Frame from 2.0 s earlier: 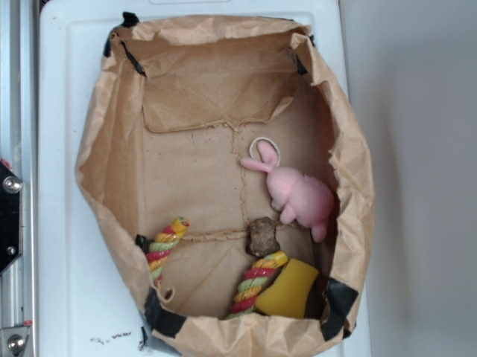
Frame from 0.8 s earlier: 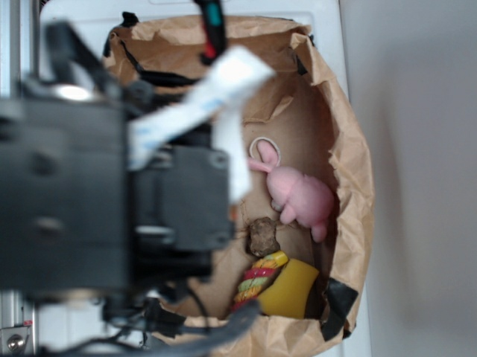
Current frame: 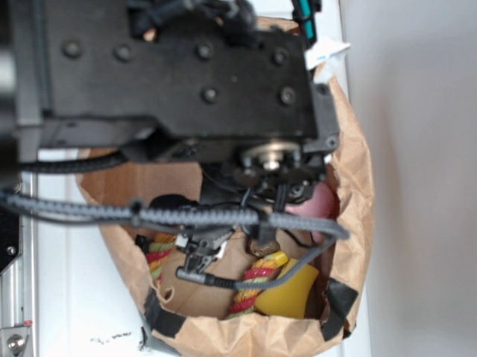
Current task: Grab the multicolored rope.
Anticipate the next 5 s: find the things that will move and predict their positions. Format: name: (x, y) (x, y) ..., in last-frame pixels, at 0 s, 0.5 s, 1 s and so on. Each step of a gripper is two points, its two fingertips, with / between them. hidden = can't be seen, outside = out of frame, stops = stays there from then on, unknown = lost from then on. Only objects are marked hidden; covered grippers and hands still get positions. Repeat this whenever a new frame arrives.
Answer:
black robot gripper: (218, 134)/(209, 210) (185, 156)/(170, 228) (185, 169)/(173, 239) (193, 179)/(187, 247) (197, 181)/(202, 246) (199, 171)/(220, 235) (213, 173)/(240, 229) (233, 180)/(259, 235) (208, 198)/(225, 251) (180, 206)/(193, 257) (159, 213)/(177, 261)

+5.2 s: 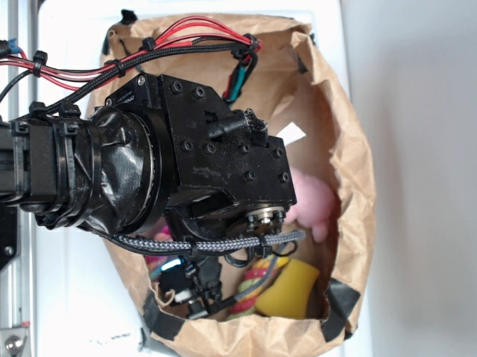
black robot gripper: (152, 216)/(171, 263) (157, 228)/(191, 269) (171, 219)/(211, 251) (164, 219)/(199, 247) (147, 221)/(176, 250) (135, 224)/(160, 258) (124, 222)/(145, 257) (119, 217)/(142, 250) (119, 216)/(145, 249) (119, 215)/(149, 248) (127, 216)/(161, 249)

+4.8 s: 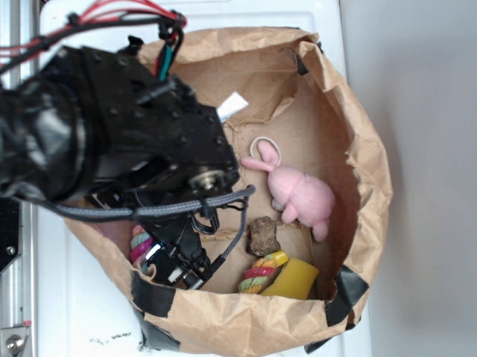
multicolored twisted rope: (202, 271) (203, 271) (203, 271) (204, 272) (204, 273) (204, 273) (205, 275) (195, 264) (195, 257) (197, 238) (205, 231)
black robot gripper: (121, 216)/(153, 251) (133, 215)/(170, 247) (139, 213)/(177, 245) (143, 217)/(174, 243) (149, 225)/(161, 234) (150, 226)/(161, 235) (148, 229)/(160, 238) (136, 194)/(148, 202) (142, 184)/(154, 194) (163, 152)/(173, 167) (187, 155)/(195, 173)

